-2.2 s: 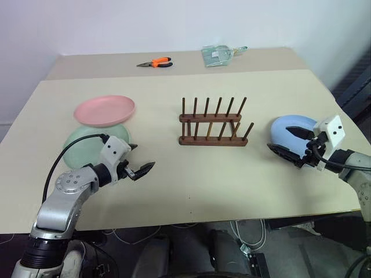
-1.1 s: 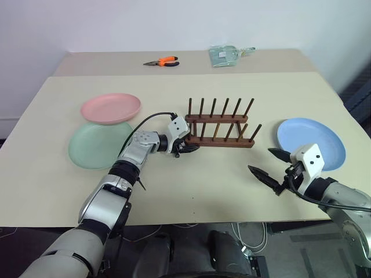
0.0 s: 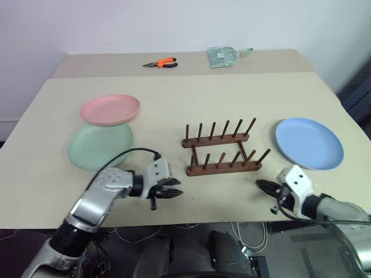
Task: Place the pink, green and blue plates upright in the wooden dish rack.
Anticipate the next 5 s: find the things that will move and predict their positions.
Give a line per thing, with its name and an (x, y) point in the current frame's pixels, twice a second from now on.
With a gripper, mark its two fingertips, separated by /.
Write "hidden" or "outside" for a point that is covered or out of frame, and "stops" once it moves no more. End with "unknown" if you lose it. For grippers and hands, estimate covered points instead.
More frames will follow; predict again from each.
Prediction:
pink plate: (110, 109) (110, 109) (111, 108) (113, 105) (151, 82) (208, 64) (235, 60) (265, 57) (268, 81) (268, 91) (270, 99)
wooden dish rack: (223, 151) (226, 143) (225, 133) (224, 126) stops
left gripper: (181, 182)/(184, 192) (160, 157)/(162, 165) (119, 131)/(122, 137) (89, 113)/(92, 116) (125, 100)/(128, 104) (172, 76)/(174, 79) (166, 85)/(175, 89) (160, 117)/(176, 128) (180, 144)/(191, 161) stops
right gripper: (256, 183)/(257, 180) (242, 169)/(249, 162) (231, 162)/(242, 148) (222, 155)/(237, 135) (214, 139)/(227, 113) (205, 118)/(210, 97) (230, 96)/(233, 91) (259, 75)/(267, 73) (268, 81)/(272, 80) (263, 85)/(269, 83) (260, 92)/(272, 89)

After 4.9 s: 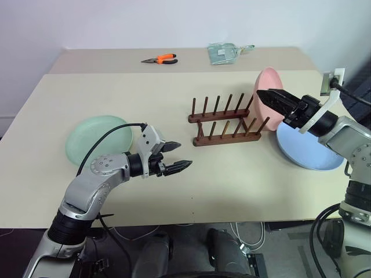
pink plate: (270, 99) (270, 97) (266, 96) (272, 94) (291, 32) (262, 69) (265, 82) (263, 100) stops
green plate: (99, 141) (99, 141) (99, 141) (99, 141) (99, 141) (99, 141) (99, 141) (99, 141) (100, 140) (119, 126) (165, 85)
left gripper: (181, 144)/(193, 162) (181, 144)/(192, 162) (181, 145)/(193, 162) (181, 144)/(194, 161) (180, 144)/(192, 161) (181, 145)/(193, 162) (177, 141)/(190, 158) (145, 131)/(161, 145) (59, 132)/(70, 133) (89, 127)/(93, 131) (131, 69)/(134, 73)
right gripper: (256, 92)/(265, 89) (275, 96)/(297, 87) (243, 103)/(262, 91) (260, 95)/(267, 94) (298, 20)/(303, 19) (270, 65)/(275, 64) (277, 66)/(285, 64) (269, 79)/(283, 68) (201, 147)/(206, 109) (184, 156)/(190, 125) (177, 135)/(179, 107)

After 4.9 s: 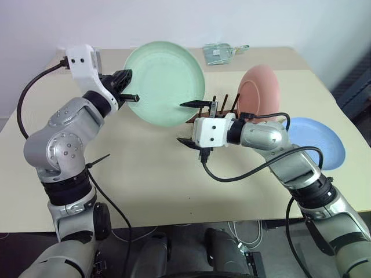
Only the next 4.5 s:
green plate: (164, 84) (171, 90) (225, 52) (234, 80) (236, 99) (237, 103) stops
blue plate: (314, 144) (314, 144) (314, 144) (314, 144) (314, 144) (316, 144) (326, 120) (340, 3) (199, 71) (203, 101)
left gripper: (129, 69)/(132, 73) (143, 69)/(144, 72) (96, 85)/(124, 88) (164, 133)/(182, 151) (174, 135)/(190, 155) (193, 143)/(207, 167) (191, 144)/(205, 168) (179, 139)/(193, 161) (155, 137)/(170, 156) (155, 136)/(171, 155)
right gripper: (176, 138)/(179, 105) (180, 123)/(178, 118) (222, 75)/(233, 72) (241, 75)/(250, 71) (290, 56)/(322, 43) (294, 147)/(316, 136) (296, 153)/(300, 149) outside (199, 54)/(204, 53) (202, 61)/(208, 60)

